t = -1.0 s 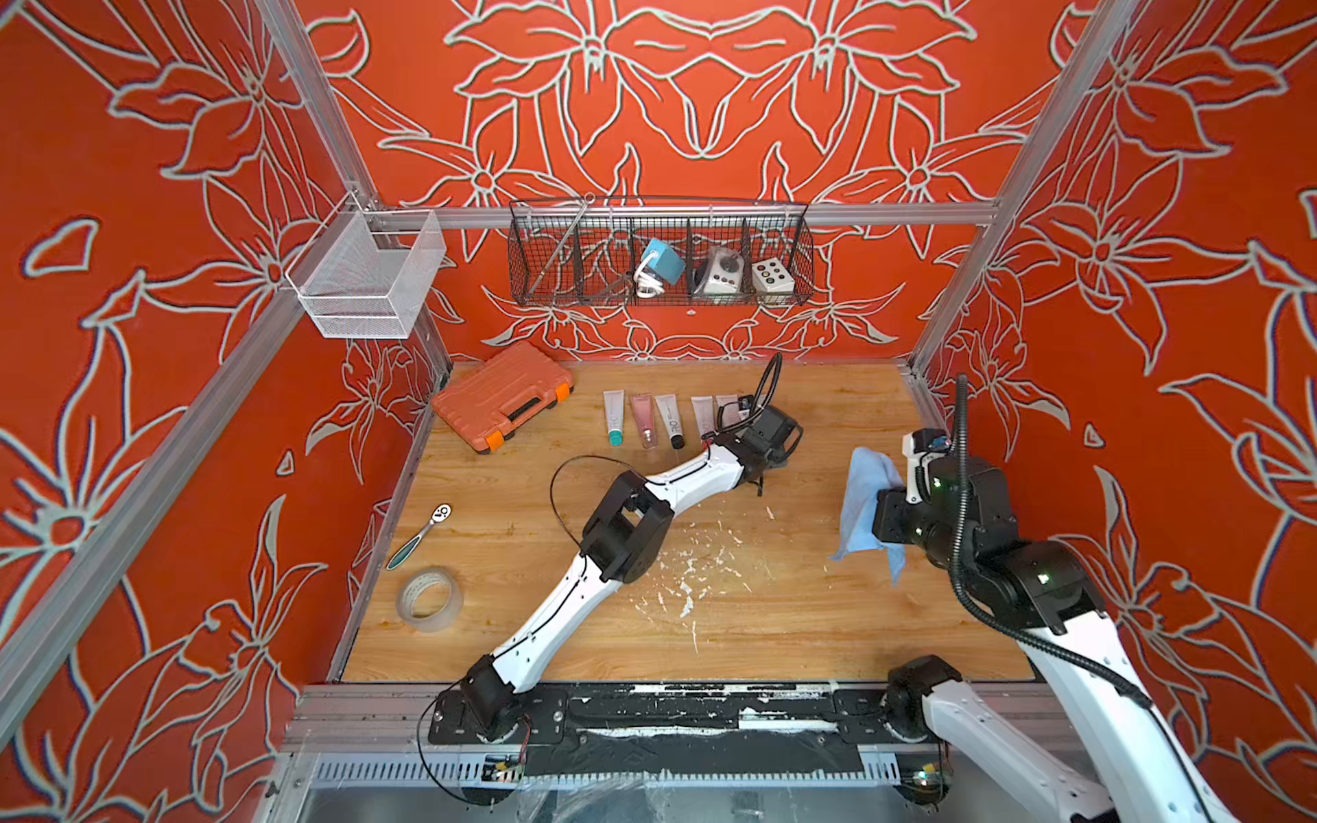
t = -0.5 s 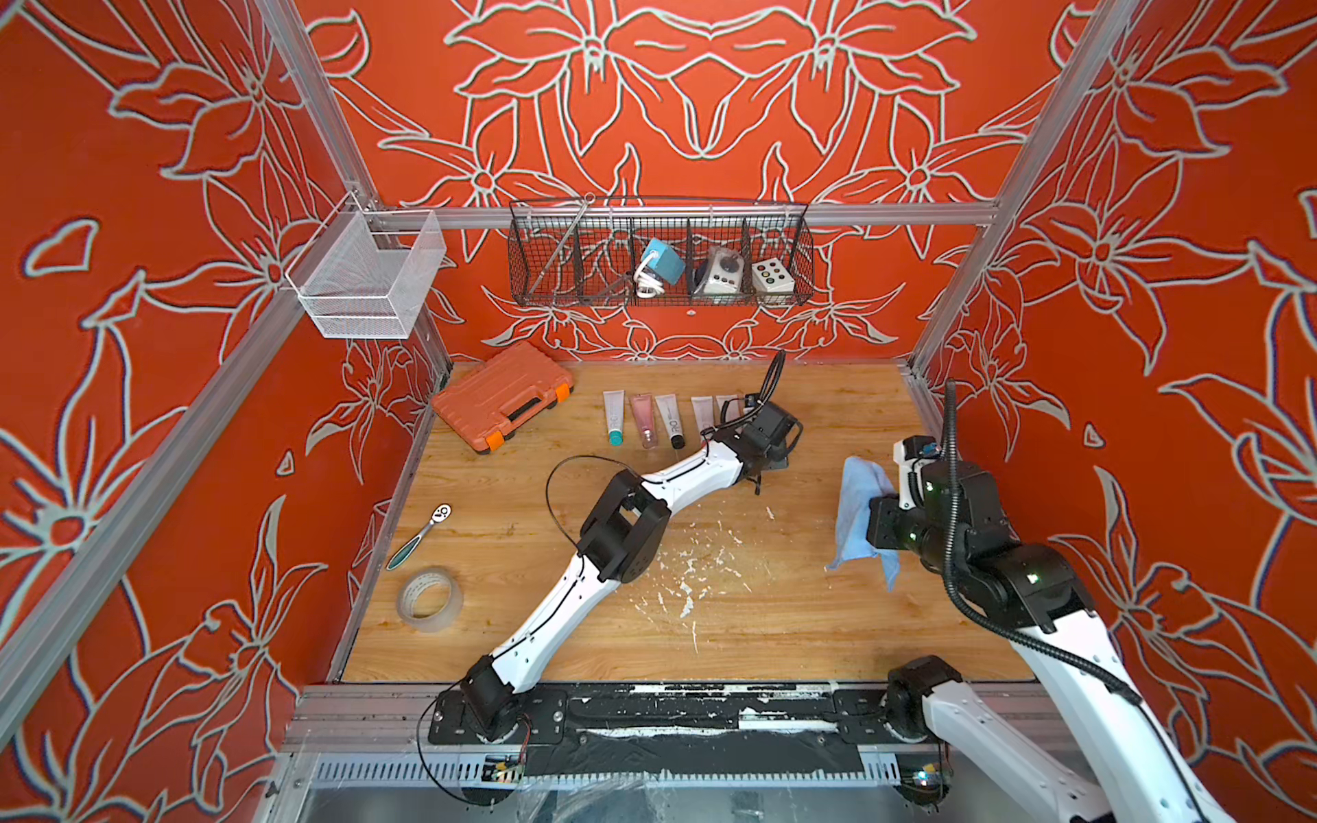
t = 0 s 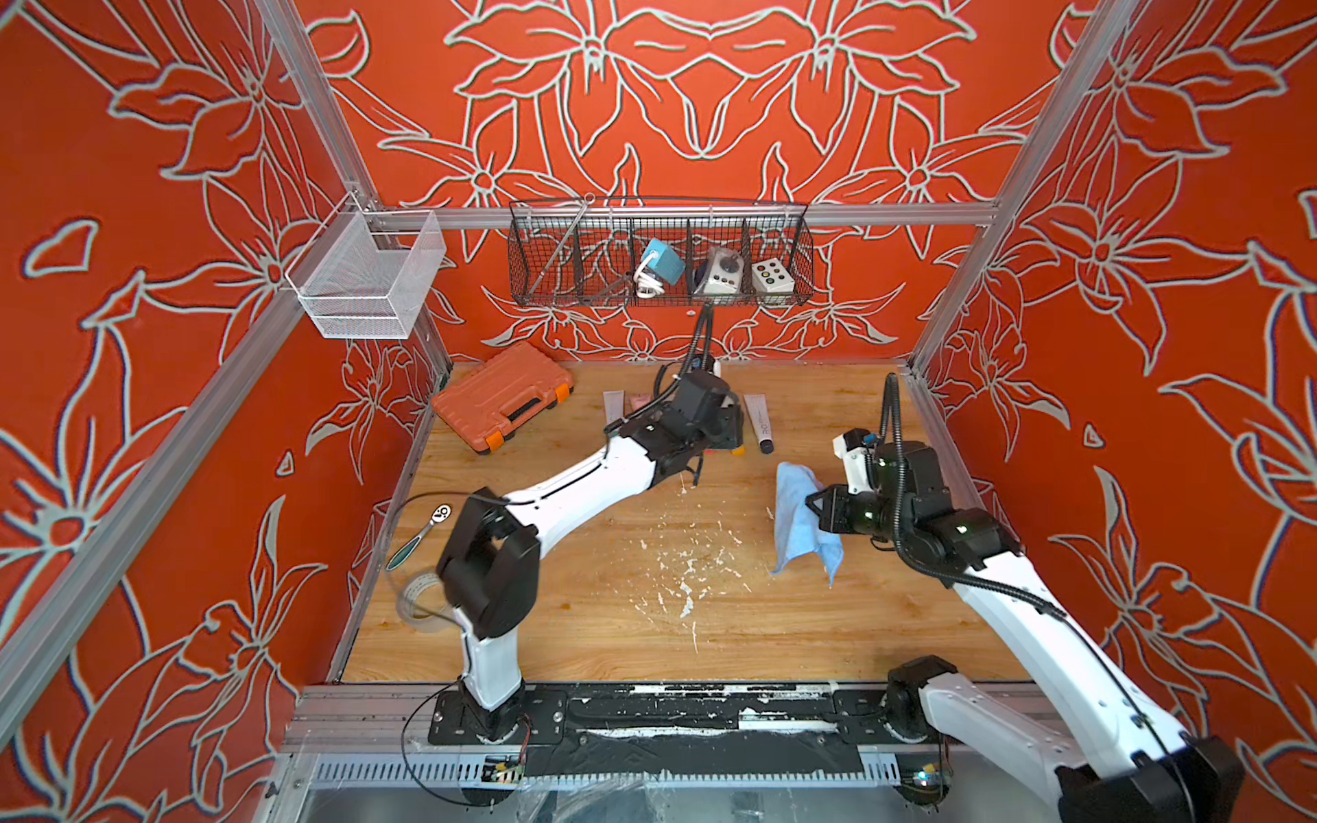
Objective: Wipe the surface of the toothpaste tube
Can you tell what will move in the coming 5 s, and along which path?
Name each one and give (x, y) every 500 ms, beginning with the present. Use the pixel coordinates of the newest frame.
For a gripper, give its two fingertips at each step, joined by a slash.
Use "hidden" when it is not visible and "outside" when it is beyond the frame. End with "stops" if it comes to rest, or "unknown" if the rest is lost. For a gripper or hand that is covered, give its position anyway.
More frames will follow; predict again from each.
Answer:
light blue cloth: (803, 518) (743, 531) (714, 529) (726, 516) (708, 527) (713, 523) stops
robot's left gripper: (712, 416)/(742, 417) (622, 431)/(658, 433) (579, 436)/(617, 433) (553, 440)/(594, 434) (598, 457)/(630, 457) (680, 525)/(705, 541) (698, 531)/(698, 531) (662, 502)/(691, 516) (536, 468)/(575, 464) (498, 483)/(539, 476) (507, 494)/(549, 489)
robot's right gripper: (809, 500)/(810, 500) (738, 511)/(740, 511) (698, 495)/(724, 490) (726, 477)/(766, 464) (706, 507)/(747, 493) (708, 501)/(749, 491) (735, 481)/(778, 475) (764, 474)/(807, 472) (817, 495)/(870, 497) (869, 491)/(923, 502) (853, 483)/(904, 489)

